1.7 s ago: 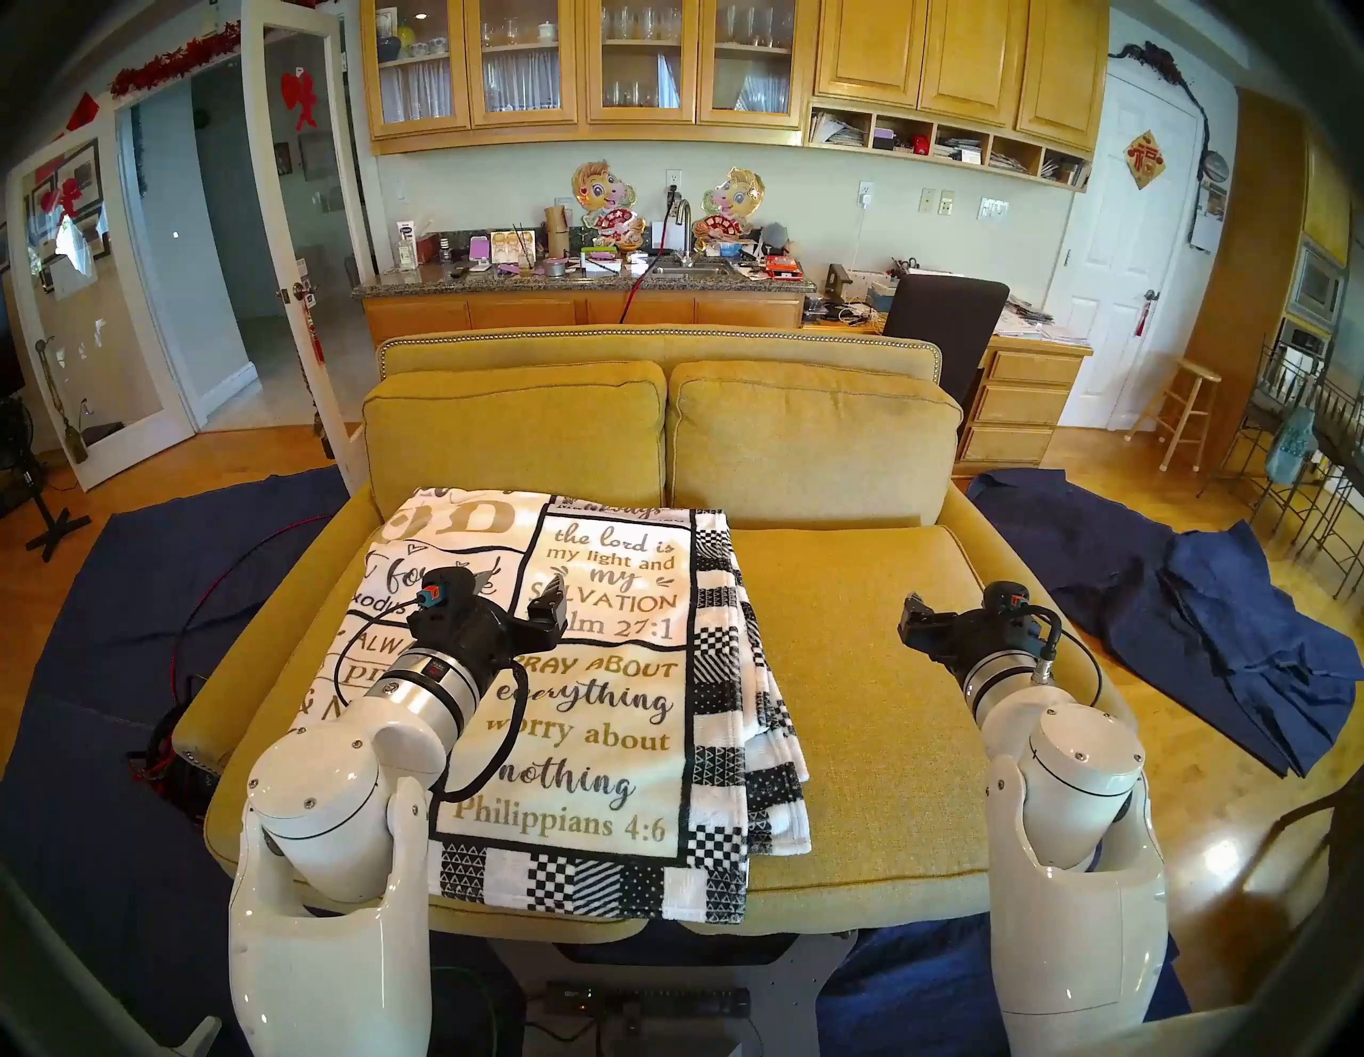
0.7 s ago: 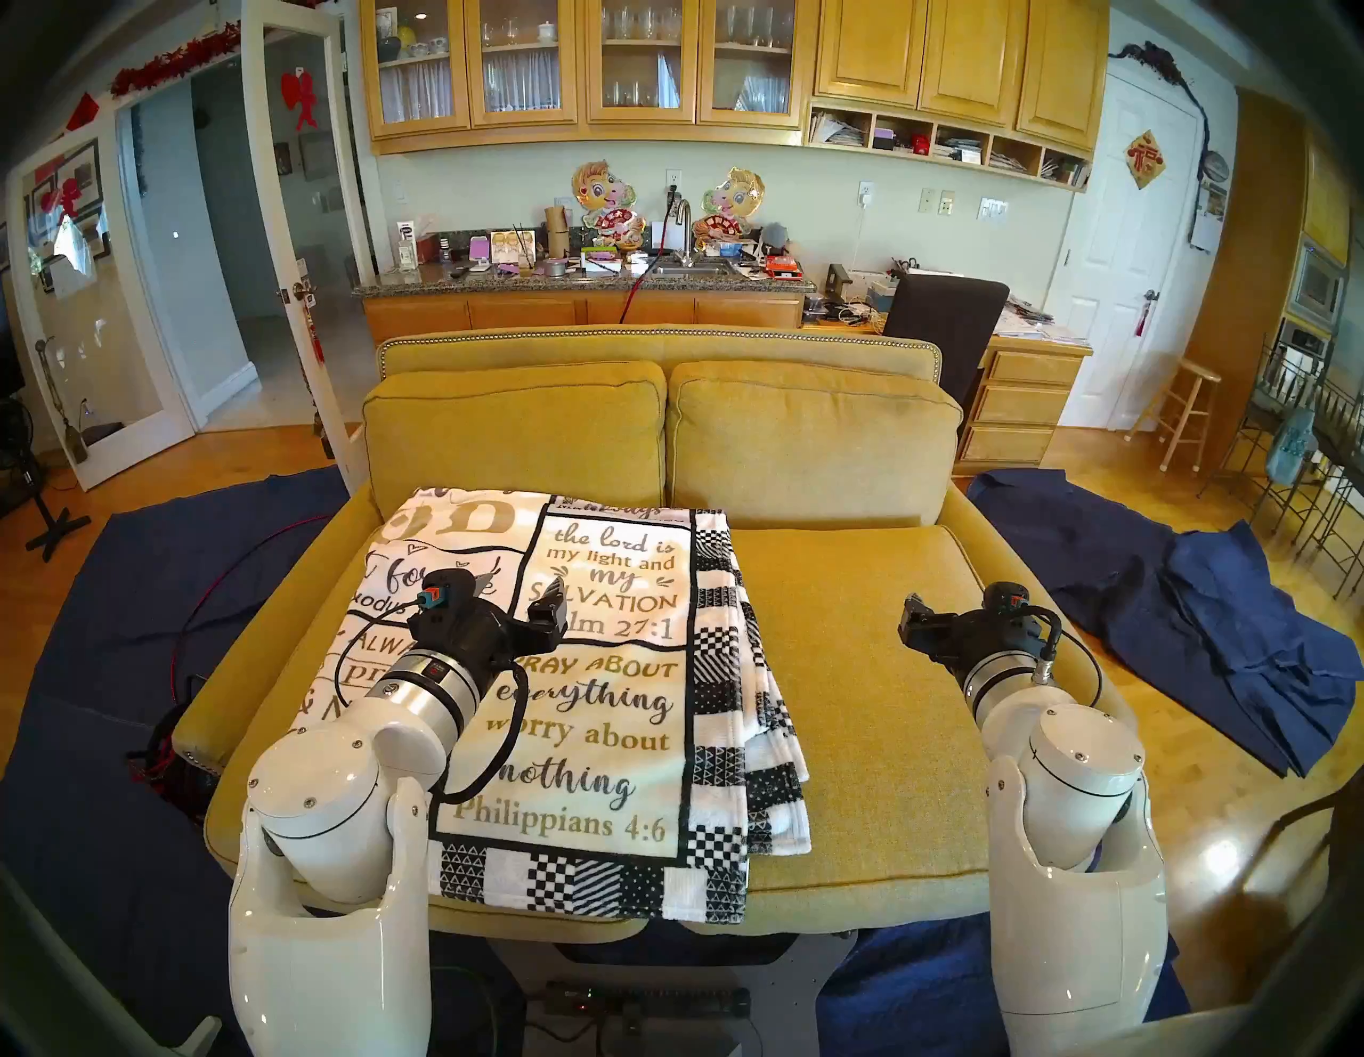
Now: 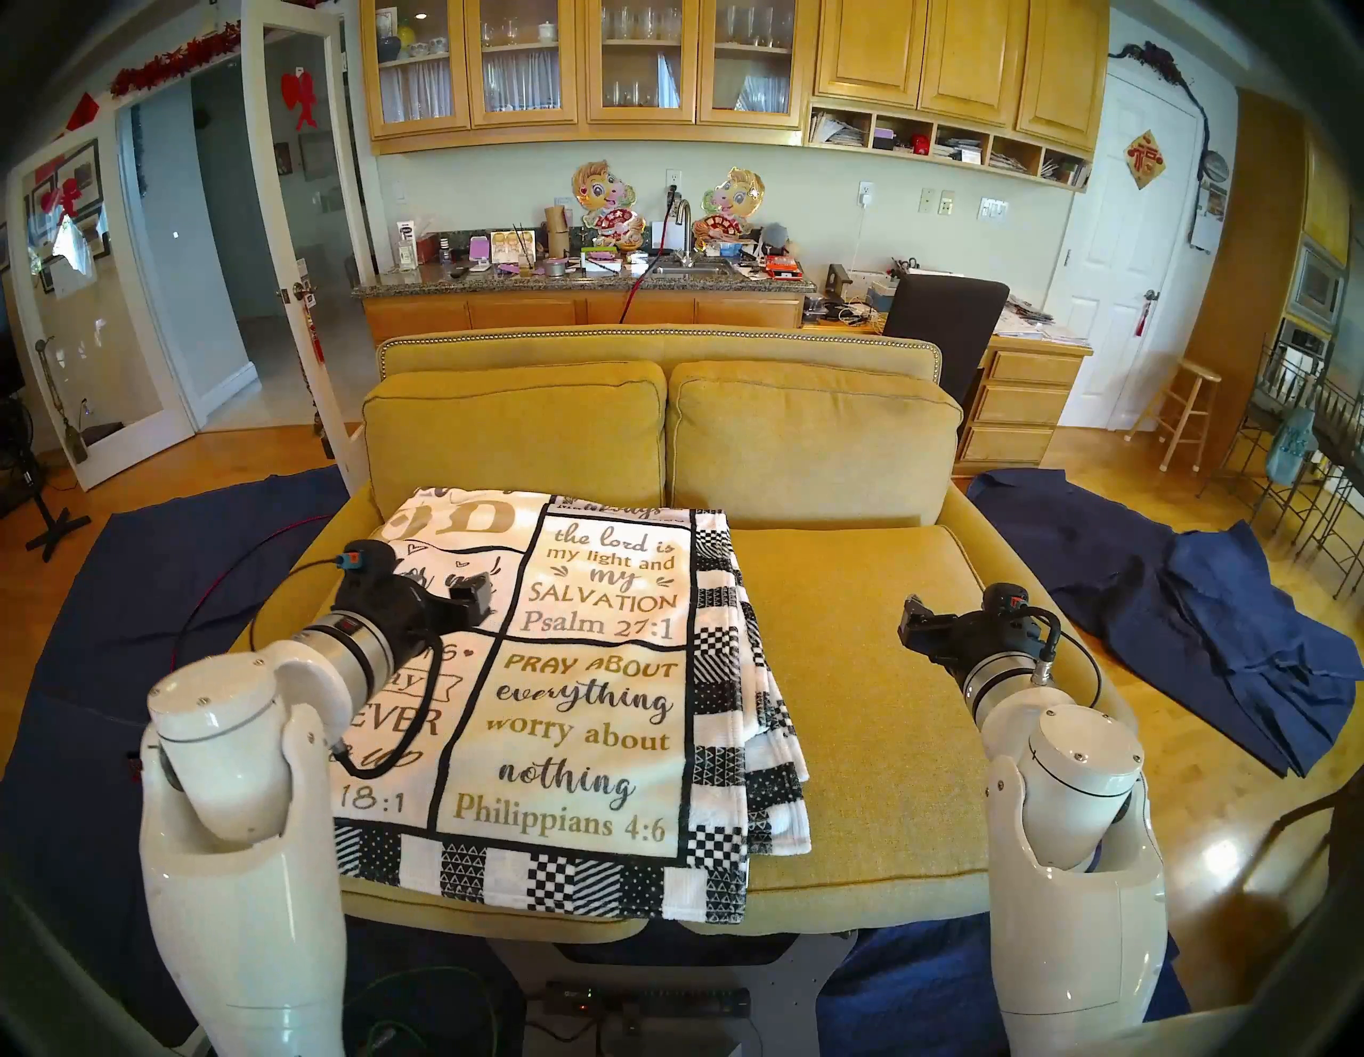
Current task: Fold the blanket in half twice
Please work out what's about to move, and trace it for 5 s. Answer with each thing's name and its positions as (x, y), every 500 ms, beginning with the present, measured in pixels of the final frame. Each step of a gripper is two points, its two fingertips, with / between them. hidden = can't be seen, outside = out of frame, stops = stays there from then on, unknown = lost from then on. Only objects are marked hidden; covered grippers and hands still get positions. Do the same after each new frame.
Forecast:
robot's left gripper: (399, 587)/(467, 586) (342, 586)/(406, 580) (306, 595)/(365, 585) (278, 610)/(331, 594) (296, 620)/(344, 600) (302, 624)/(348, 602) (298, 630)/(344, 607) (315, 648)/(358, 621) (331, 636)/(370, 608) (364, 641)/(404, 618) (395, 636)/(398, 634)

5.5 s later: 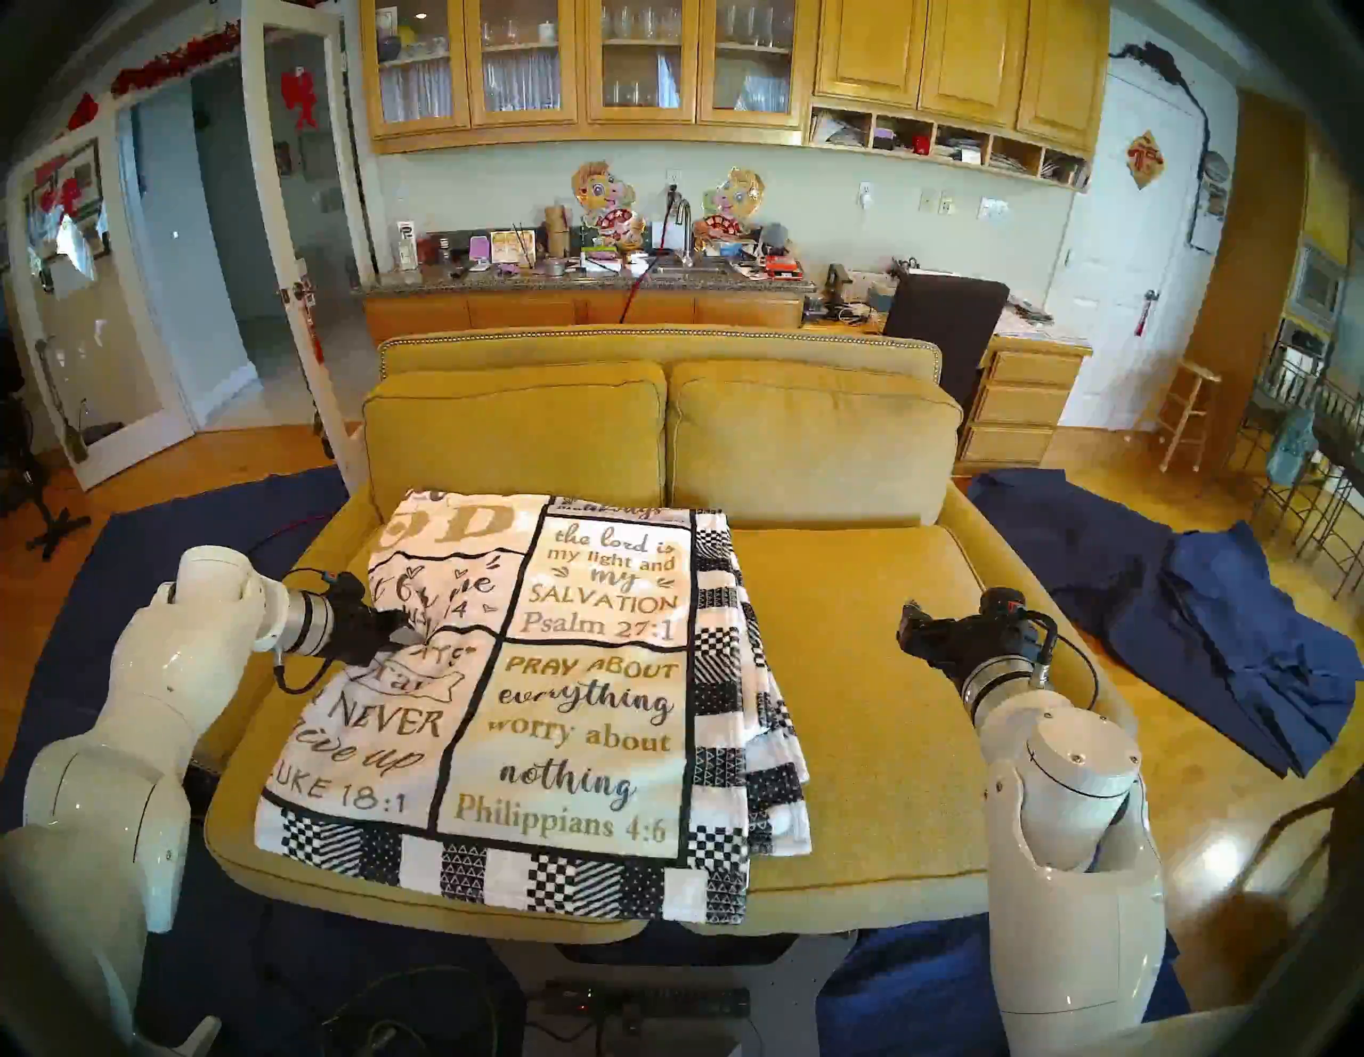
robot's right gripper: (991, 627)/(923, 619) (991, 626)/(923, 617) (991, 626)/(923, 618) (972, 627)/(908, 618) (951, 607)/(893, 599) (868, 613)/(819, 604) (832, 628)/(787, 616) (801, 648)/(757, 634) (771, 640)/(728, 628) (775, 645)/(733, 634) (761, 646)/(720, 637)

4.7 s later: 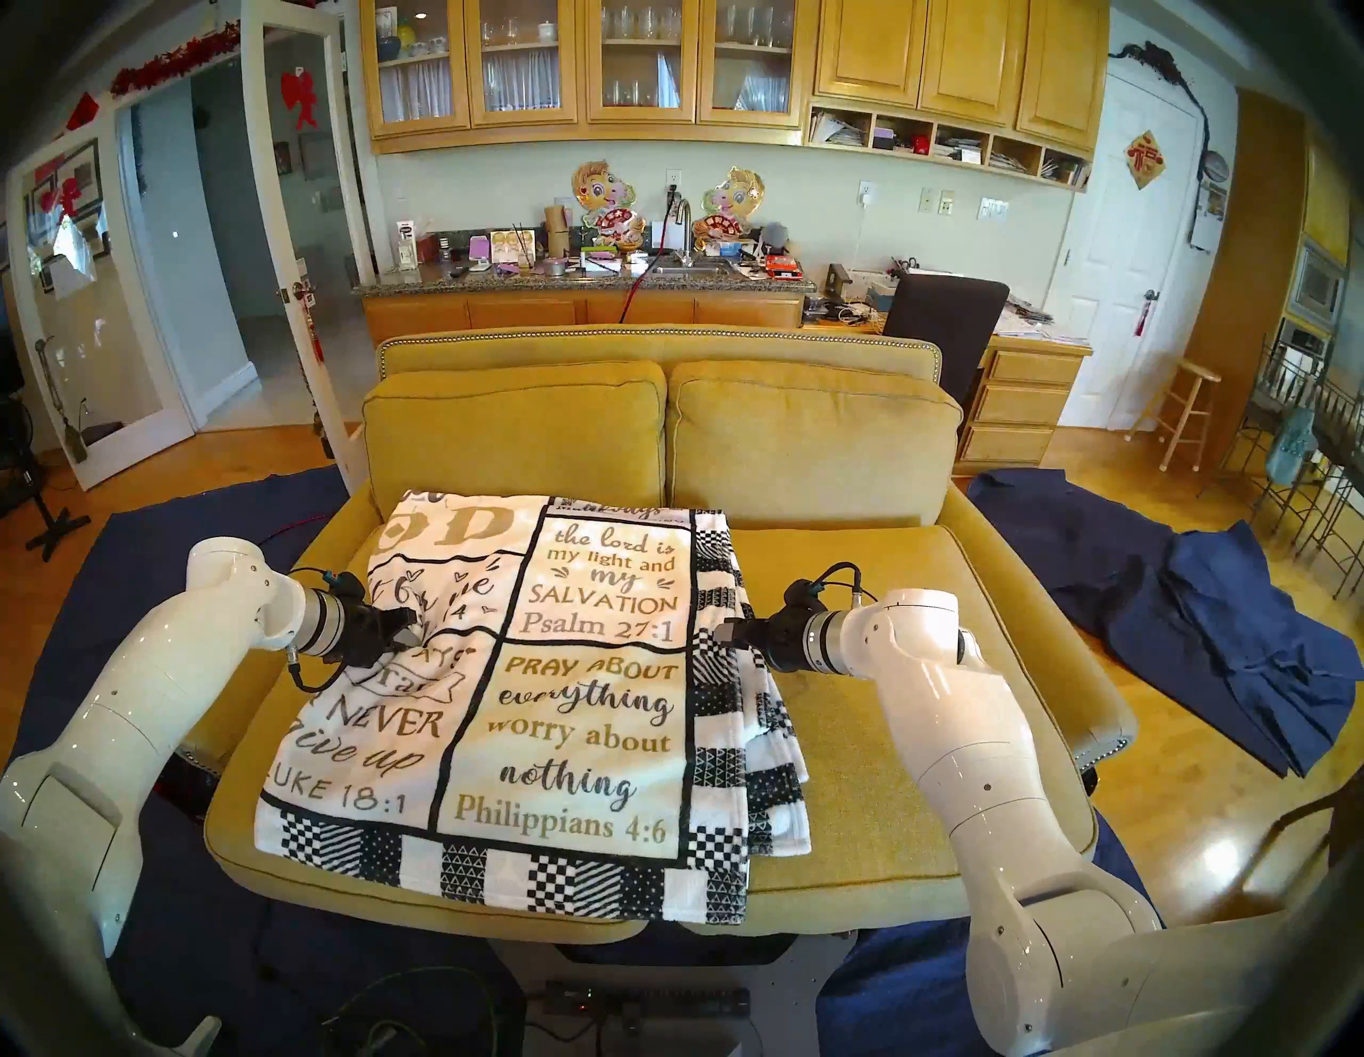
white scripture-print blanket with checkered border: (541, 701) (541, 702) (541, 703) (541, 703) (541, 703) (541, 703) (540, 705) (540, 703) (545, 689) (552, 658) (556, 614)
robot's left gripper: (397, 644)/(401, 642) (396, 649)/(400, 647) (395, 655)/(399, 653) (399, 647)/(403, 644) (403, 642)/(408, 640) (400, 642)/(404, 639) (398, 642)/(402, 639) (391, 638)/(395, 636) (379, 601)/(383, 598) (372, 546)/(375, 543) (359, 490)/(362, 486)
robot's right gripper: (771, 649)/(729, 639) (757, 645)/(716, 637) (751, 640)/(710, 632) (752, 638)/(711, 631) (748, 644)/(708, 637) (737, 648)/(697, 643) (720, 650)/(680, 647) (704, 638)/(698, 638) (725, 592)/(720, 592) (739, 543)/(734, 544) (747, 494)/(741, 495)

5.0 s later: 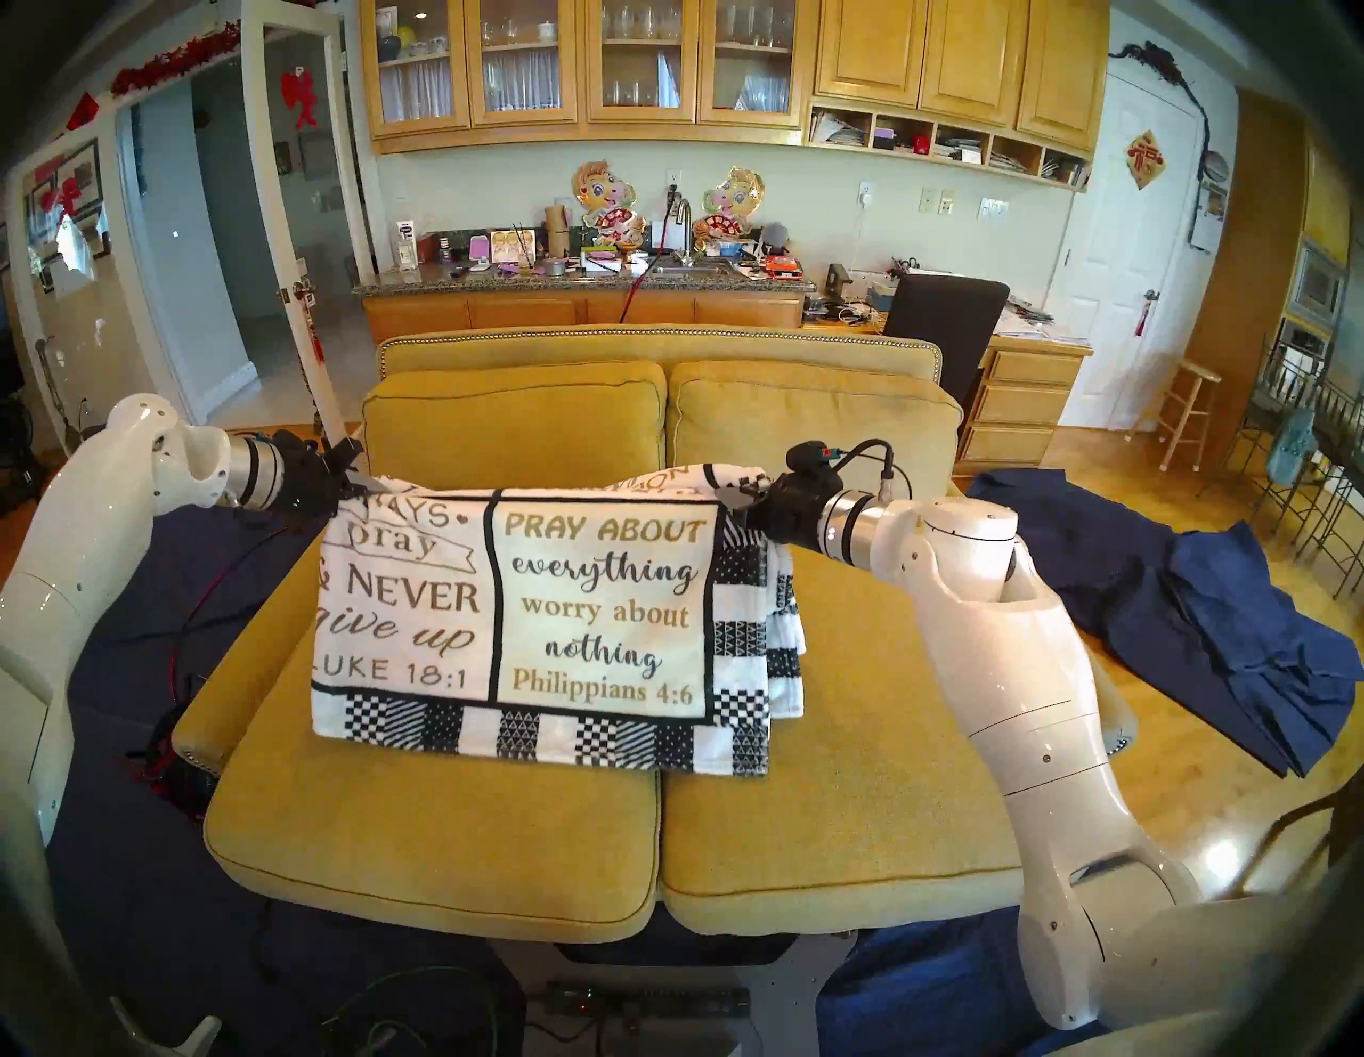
white scripture-print blanket with checkered border: (556, 614) (552, 541) (541, 475) (525, 433) (498, 419) (487, 423) (501, 443) (545, 456) (579, 467) (599, 471) (614, 472)
robot's left gripper: (359, 490)/(362, 486) (337, 421)/(340, 417) (297, 350)/(300, 346) (251, 304)/(253, 300) (204, 279)/(206, 274) (190, 271)/(192, 266) (206, 283)/(207, 277) (248, 312)/(250, 307) (277, 324)/(279, 319) (291, 330)/(293, 324) (302, 331)/(303, 326)
robot's right gripper: (747, 494)/(741, 495) (753, 420)/(747, 422) (752, 328)/(745, 331) (732, 256)/(723, 261) (685, 220)/(675, 229) (668, 222)/(657, 232) (715, 250)/(705, 259) (783, 259)/(773, 267) (833, 271)/(824, 277) (860, 273)/(851, 280) (882, 275)/(873, 281)

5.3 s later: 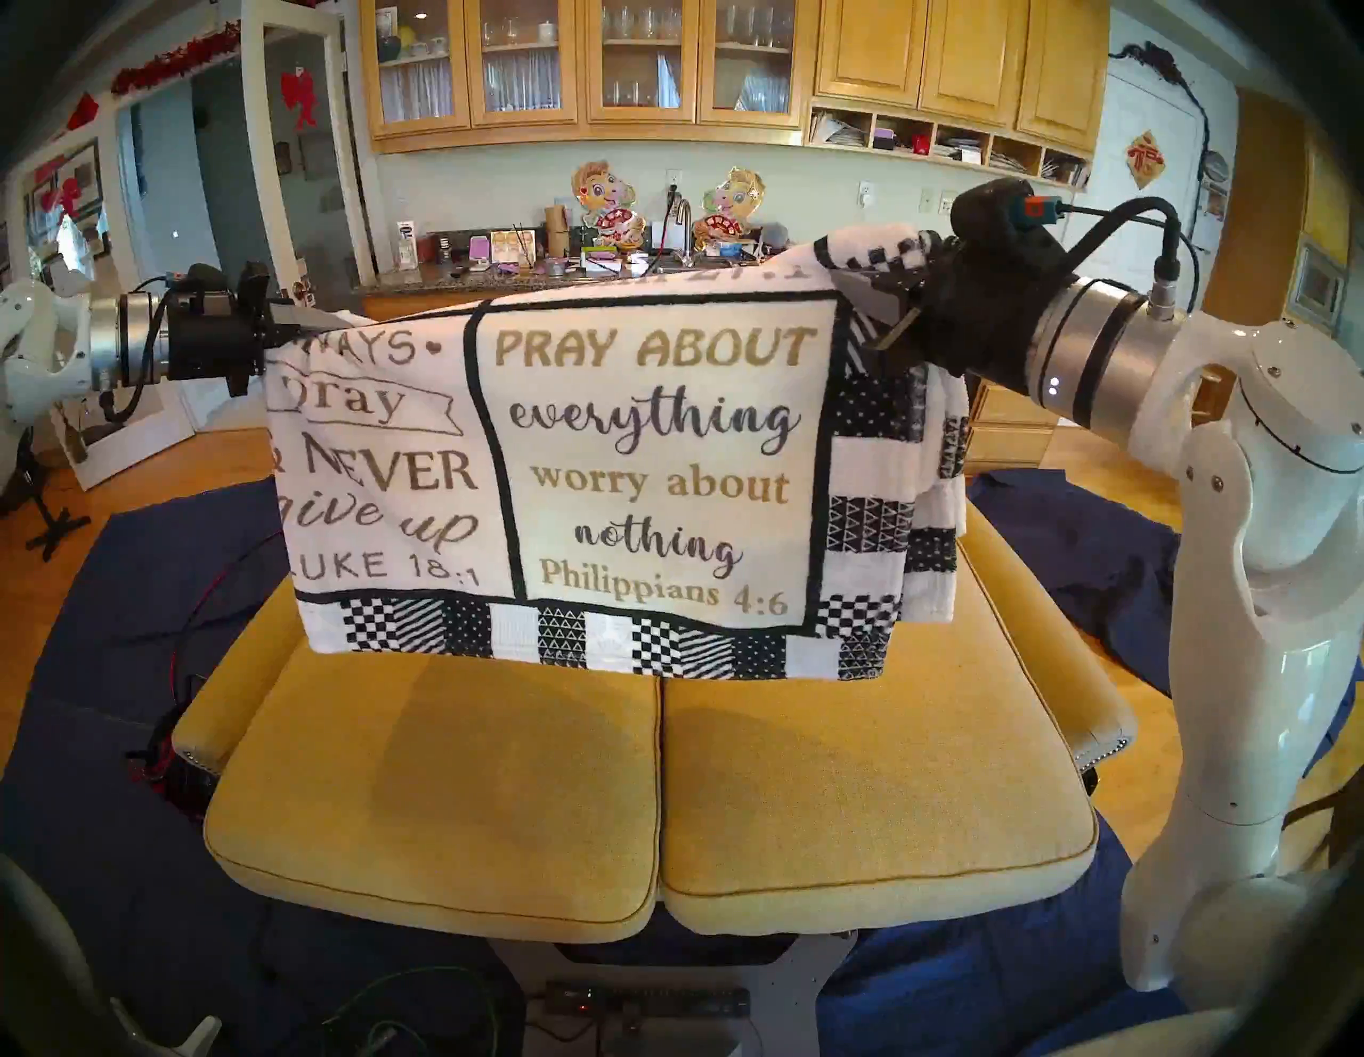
white scripture-print blanket with checkered border: (620, 473) (629, 484) (631, 500) (634, 517) (635, 526) (635, 526) (631, 511) (629, 500) stops
robot's left gripper: (307, 332)/(309, 327) (315, 346)/(317, 340) (319, 367)/(321, 362) (324, 390)/(326, 385) (328, 407)/(330, 402) (326, 402)/(328, 397) (320, 380)/(322, 375) (314, 363)/(316, 357) (310, 351)/(311, 346) stops
robot's right gripper: (892, 276)/(883, 282) (898, 287)/(888, 294) (889, 306)/(880, 313) (882, 320)/(873, 327) (876, 331)/(868, 338) (878, 330)/(869, 337) (884, 318)/(876, 326) (889, 309)/(880, 316) stops

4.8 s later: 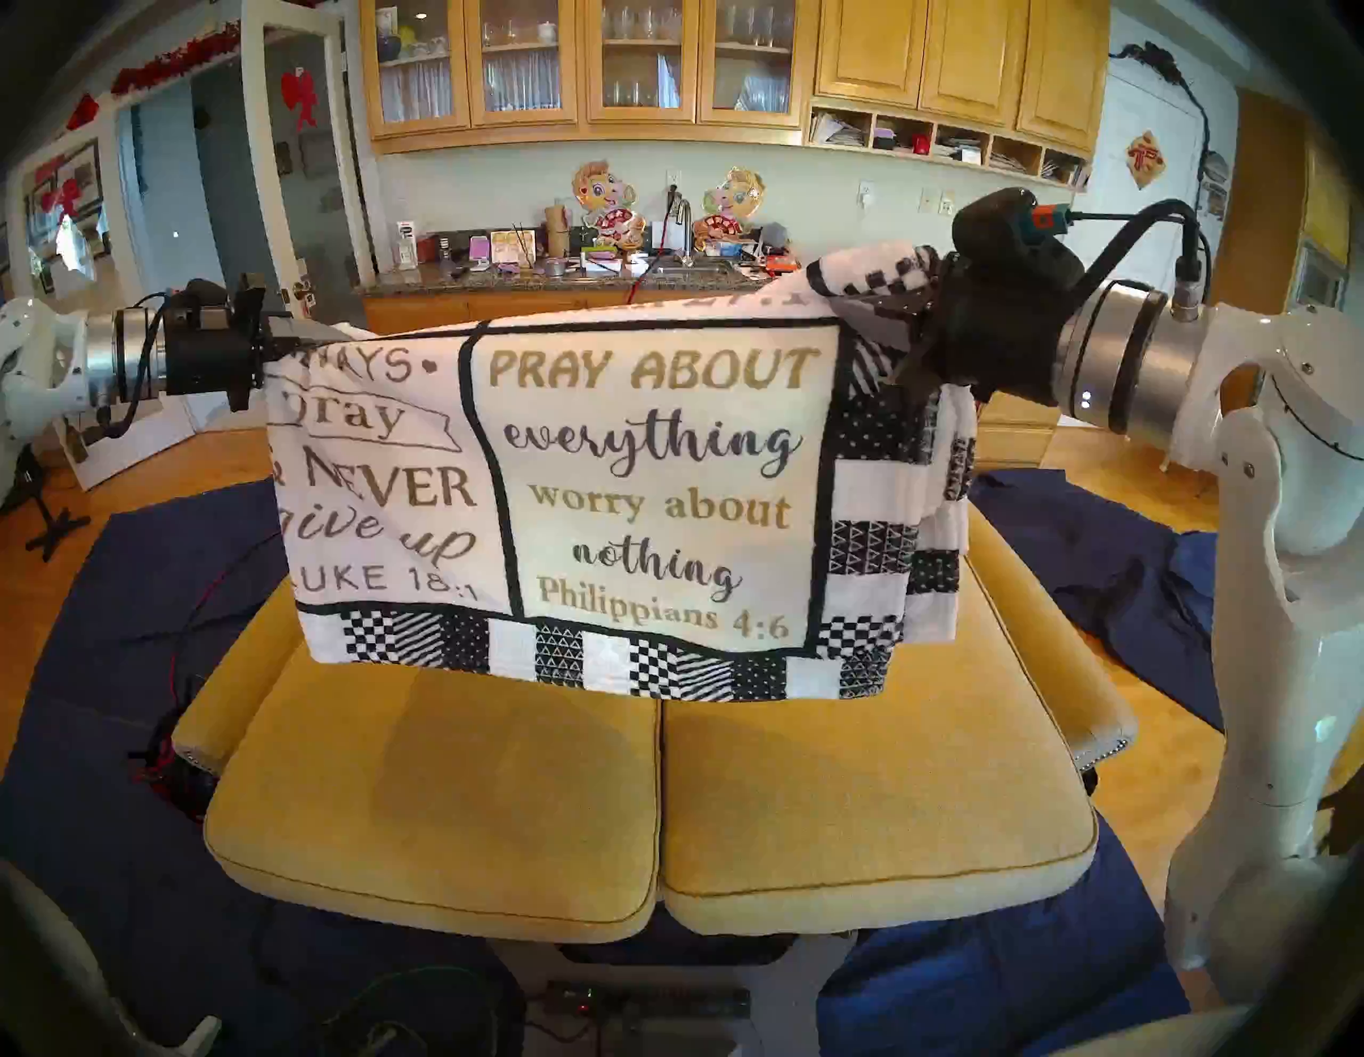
white scripture-print blanket with checkered border: (627, 490) (627, 494) (629, 494) (632, 490) (635, 486) (639, 497) (644, 517) (650, 542) (657, 571) (664, 600) (679, 598)
robot's left gripper: (307, 345)/(308, 340) (308, 351)/(310, 346) (309, 352)/(310, 346) (307, 344)/(308, 338) (307, 343)/(308, 337) (313, 361)/(314, 356) (324, 396)/(325, 391) (334, 431)/(335, 427) (344, 475)/(346, 470) (352, 511)/(354, 507) (363, 515)/(365, 510)
robot's right gripper: (890, 298)/(883, 307) (889, 301)/(881, 310) (892, 298)/(884, 307) (899, 288)/(892, 297) (903, 286)/(895, 295) (900, 297)/(892, 306) (893, 315)/(886, 325) (885, 340)/(878, 349) (873, 371)/(867, 380) (865, 399)/(859, 409) (885, 399)/(879, 408)

